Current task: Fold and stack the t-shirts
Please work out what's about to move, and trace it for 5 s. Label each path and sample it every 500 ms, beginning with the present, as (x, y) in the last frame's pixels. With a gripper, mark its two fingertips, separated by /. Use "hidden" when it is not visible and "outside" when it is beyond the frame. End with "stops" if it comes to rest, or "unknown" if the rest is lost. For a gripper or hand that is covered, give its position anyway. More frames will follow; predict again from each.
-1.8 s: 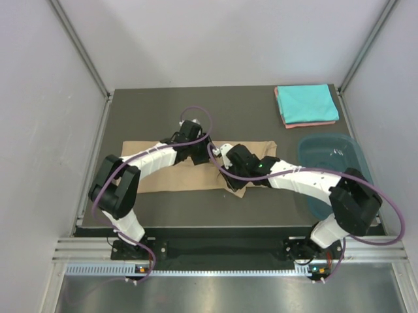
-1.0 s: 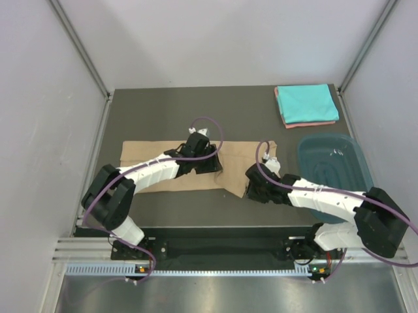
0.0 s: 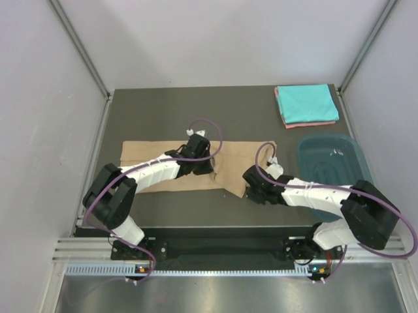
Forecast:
robot's left gripper: (212, 171)/(212, 171) (207, 173)/(207, 173) (207, 175)/(207, 175) (207, 176)/(207, 176) (209, 178)/(209, 178) (210, 178)/(210, 178) (211, 181)/(211, 181) (214, 173)/(214, 173) (212, 166)/(212, 166) (215, 156)/(215, 156) (212, 155)/(212, 155)
robot's right gripper: (248, 194)/(248, 194) (241, 195)/(244, 197) (239, 194)/(242, 196) (247, 191)/(247, 191) (250, 190)/(250, 190) (250, 189)/(250, 189) (251, 189)/(251, 189) (252, 182)/(252, 182) (253, 169)/(253, 169) (252, 165)/(252, 165) (251, 156)/(251, 156)

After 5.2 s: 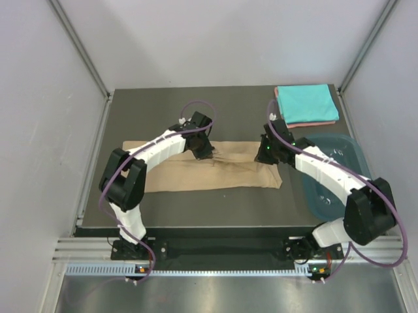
robot's left gripper: (211, 157)/(211, 157) (209, 158)/(209, 158) (211, 155)/(211, 155) (216, 142)/(220, 141) (217, 149)/(221, 148) (206, 164)/(211, 163) (203, 152)/(207, 151) (192, 158)/(196, 158) (185, 165)/(189, 164) (183, 157)/(188, 155) (170, 169)/(175, 166)
robot's right gripper: (257, 159)/(257, 159) (254, 170)/(254, 170) (252, 173)/(252, 173) (256, 168)/(260, 169) (249, 159)/(254, 161) (250, 168)/(253, 169) (244, 157)/(248, 158) (246, 164)/(249, 164) (250, 158)/(254, 158) (251, 146)/(255, 146) (256, 142)/(260, 143)

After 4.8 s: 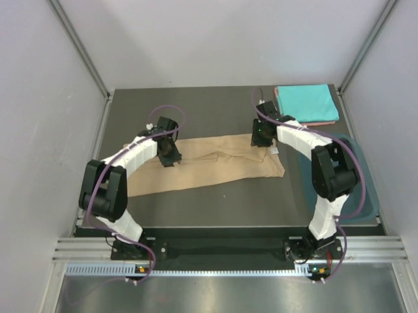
tan t-shirt: (199, 163) (199, 163) (199, 163) (199, 163) (199, 163) (199, 162) (200, 157) (199, 149) stops
robot's left gripper: (174, 165)/(179, 163) (168, 174)/(172, 172) (163, 180)/(167, 177) (170, 165)/(175, 163) (159, 174)/(163, 172) (154, 165)/(158, 163) (151, 162)/(155, 159) (160, 172)/(165, 170) (180, 184)/(185, 184) (187, 196)/(193, 197) (183, 197)/(189, 199)
robot's right gripper: (253, 145)/(258, 145) (262, 146)/(265, 148) (266, 146)/(271, 148) (269, 148)/(274, 153) (262, 154)/(266, 160) (262, 150)/(267, 155) (260, 133)/(265, 137) (249, 110)/(254, 113) (245, 100)/(253, 104) (261, 101)/(268, 107) (263, 111)/(269, 116)

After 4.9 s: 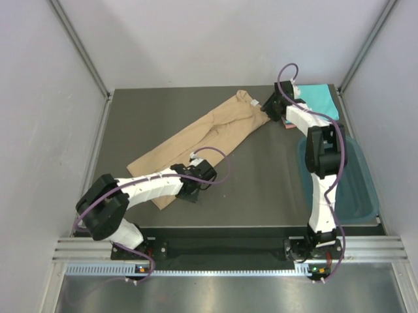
robot's left gripper: (183, 197)/(189, 199) (180, 196)/(184, 197) (182, 197)/(182, 197) (186, 200)/(186, 200) (205, 201)/(205, 201) (196, 173)/(199, 173) (142, 150)/(146, 148) (120, 151)/(124, 147) (126, 151)/(129, 147) stops
robot's right gripper: (263, 111)/(269, 116) (264, 117)/(270, 122) (266, 114)/(272, 118) (269, 114)/(270, 115) (268, 105)/(269, 106) (265, 105)/(273, 109) (233, 128)/(241, 135) (196, 182)/(204, 188) (176, 194)/(182, 198) (178, 197)/(184, 201) (178, 199)/(184, 204)

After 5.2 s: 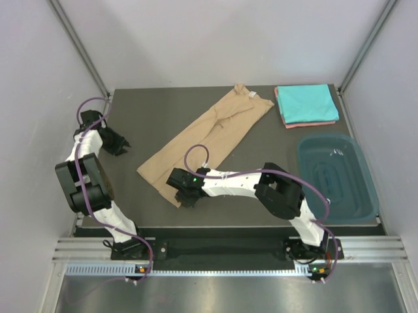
tan t-shirt: (204, 145) (209, 148) (215, 152) (224, 157) (229, 161) stops
robot's left gripper: (127, 151)/(130, 146) (128, 150)/(132, 146) (142, 149)/(147, 145) (170, 164)/(175, 162) (183, 188)/(188, 186) (185, 186)/(190, 184) (168, 177)/(173, 173) stops
robot's right gripper: (180, 201)/(182, 203) (186, 203)/(186, 203) (211, 213)/(211, 213) (236, 219)/(236, 219) (250, 223)/(250, 223) (237, 211)/(244, 211) (214, 217)/(219, 217) (211, 218)/(216, 218) (215, 219)/(215, 219) stops

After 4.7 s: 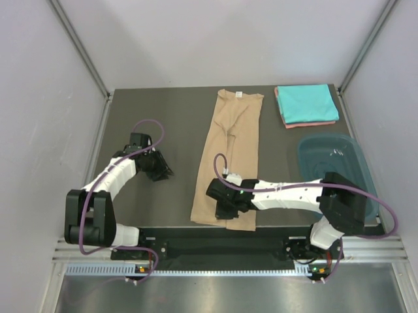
robot's left gripper: (168, 177)/(173, 174) (168, 177)/(173, 174) (177, 181)/(182, 178) (183, 199)/(188, 197) (199, 205)/(202, 205) (211, 217)/(215, 217) (213, 217)/(216, 217) (209, 218)/(212, 218) (208, 218)/(211, 218) (206, 219)/(209, 219) (223, 217)/(226, 218)
robot's right gripper: (218, 217)/(218, 217) (220, 219)/(220, 219) (224, 219)/(224, 219) (225, 212)/(229, 212) (232, 148)/(236, 148) (227, 140)/(231, 140) (226, 138)/(230, 137) (230, 138)/(230, 138) (233, 134)/(233, 134) stops

